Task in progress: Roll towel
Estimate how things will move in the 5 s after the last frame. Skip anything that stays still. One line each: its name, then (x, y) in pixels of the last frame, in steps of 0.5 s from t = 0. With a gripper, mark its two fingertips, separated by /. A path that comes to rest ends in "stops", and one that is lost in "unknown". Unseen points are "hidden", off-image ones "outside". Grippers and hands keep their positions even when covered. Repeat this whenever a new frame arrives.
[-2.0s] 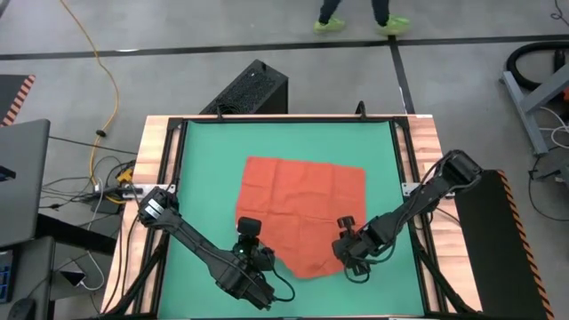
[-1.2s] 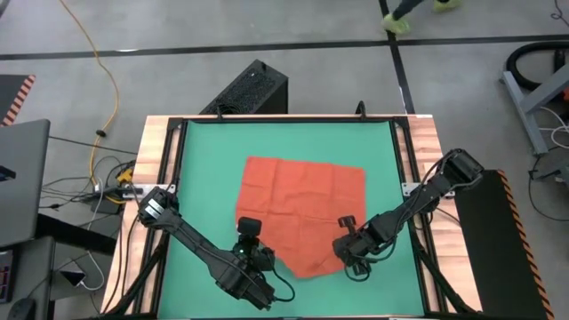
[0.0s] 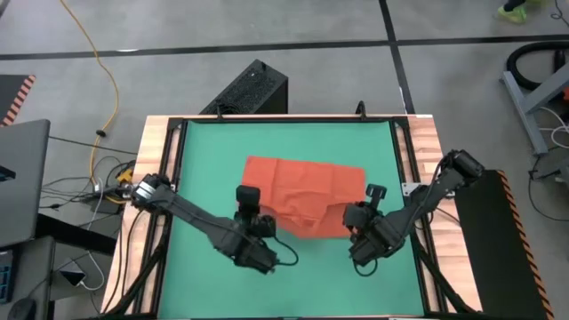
robot's left gripper: (259, 202)/(259, 202) (246, 182)/(246, 182) (249, 171)/(249, 171) (248, 163)/(248, 163) (252, 163)/(252, 163) (256, 168)/(256, 168) (260, 165)/(260, 165) (256, 161)/(256, 161) (255, 157)/(256, 163) (268, 179)/(269, 187) (259, 200)/(259, 203)
robot's right gripper: (357, 202)/(357, 202) (356, 188)/(356, 188) (356, 178)/(356, 178) (356, 168)/(356, 168) (360, 173)/(360, 173) (355, 174)/(355, 174) (354, 173)/(354, 172) (352, 173)/(355, 167) (349, 173)/(354, 164) (341, 187)/(346, 178) (346, 202)/(351, 194)

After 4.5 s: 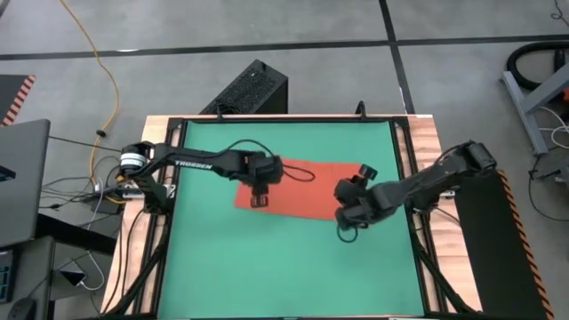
orange-red towel: (300, 188) (300, 188) (300, 188) (300, 190) (294, 191) (289, 190) (289, 195) stops
robot's left gripper: (268, 179)/(269, 187) (259, 200)/(259, 203) (252, 196)/(252, 197) (245, 192)/(245, 193) (238, 170)/(238, 171) (243, 161)/(243, 162) (258, 181)/(258, 182) (260, 193)/(260, 194) (249, 190)/(249, 190) (238, 175)/(238, 175) (240, 169)/(240, 169)
robot's right gripper: (341, 187)/(346, 178) (346, 202)/(351, 194) (349, 210)/(355, 203) (339, 238)/(344, 230) (316, 226)/(318, 216) (311, 187)/(312, 182) (326, 203)/(326, 202) (309, 228)/(309, 227) (303, 194)/(303, 194) (301, 202)/(301, 202) (302, 202)/(302, 201)

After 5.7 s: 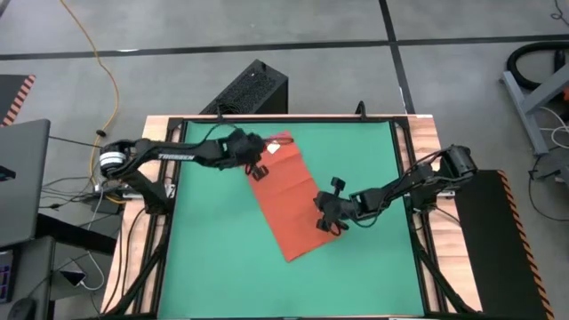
orange-red towel: (288, 195) (285, 196) (272, 198) stops
robot's left gripper: (262, 151)/(262, 151) (268, 193)/(268, 193) (254, 214)/(254, 214) (244, 241)/(244, 241) (244, 252)/(244, 252) (239, 252)/(239, 252) (240, 251)/(240, 251) (240, 252)/(240, 252) (240, 252)/(240, 252) (245, 256)/(245, 256) (247, 246)/(247, 246)
robot's right gripper: (313, 201)/(313, 200) (313, 224)/(314, 223) (278, 232)/(278, 231) (288, 241)/(288, 240) (289, 248)/(289, 247) (297, 256)/(297, 254) (297, 265)/(293, 249) (295, 262)/(292, 247) (299, 252)/(299, 244) (297, 252)/(297, 251) (296, 248)/(296, 247)

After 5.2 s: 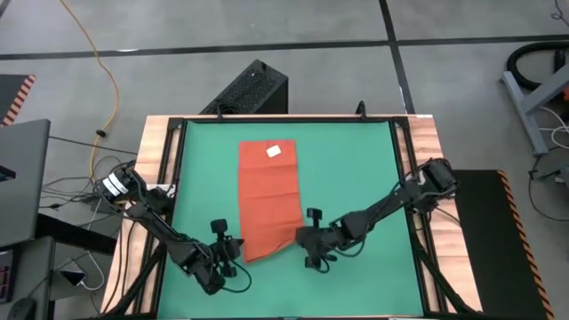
robot's left gripper: (246, 242)/(246, 242) (245, 243)/(245, 243) (242, 243)/(242, 243) (249, 238)/(249, 238) (251, 236)/(251, 236) (250, 236)/(250, 236) (250, 234)/(250, 234) (250, 233)/(250, 233) (250, 232)/(250, 232) (251, 233)/(251, 233) (255, 230)/(255, 230)
robot's right gripper: (296, 239)/(296, 238) (294, 224)/(294, 224) (297, 222)/(297, 222) (297, 224)/(297, 223) (297, 225)/(297, 222) (294, 223)/(294, 220) (297, 227)/(298, 222) (295, 226)/(296, 212) (297, 225)/(297, 223) stops

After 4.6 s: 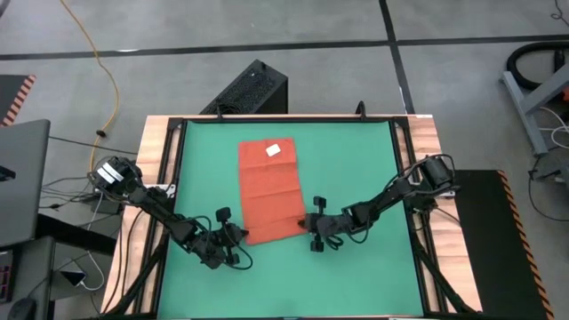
robot's left gripper: (251, 233)/(251, 233) (256, 233)/(256, 233) (258, 236)/(258, 236) (255, 236)/(255, 236) (254, 235)/(254, 235) (254, 235)/(254, 235) (253, 239)/(253, 239) (258, 232)/(258, 232) (263, 239)/(263, 239) stops
robot's right gripper: (298, 224)/(298, 223) (299, 225)/(299, 224) (299, 226)/(299, 225) (301, 239)/(300, 233) (300, 237)/(298, 223) (301, 230)/(301, 222) (303, 231)/(303, 230) (310, 233)/(310, 233) (309, 230)/(309, 230) (303, 232)/(303, 232) (304, 222)/(304, 222)

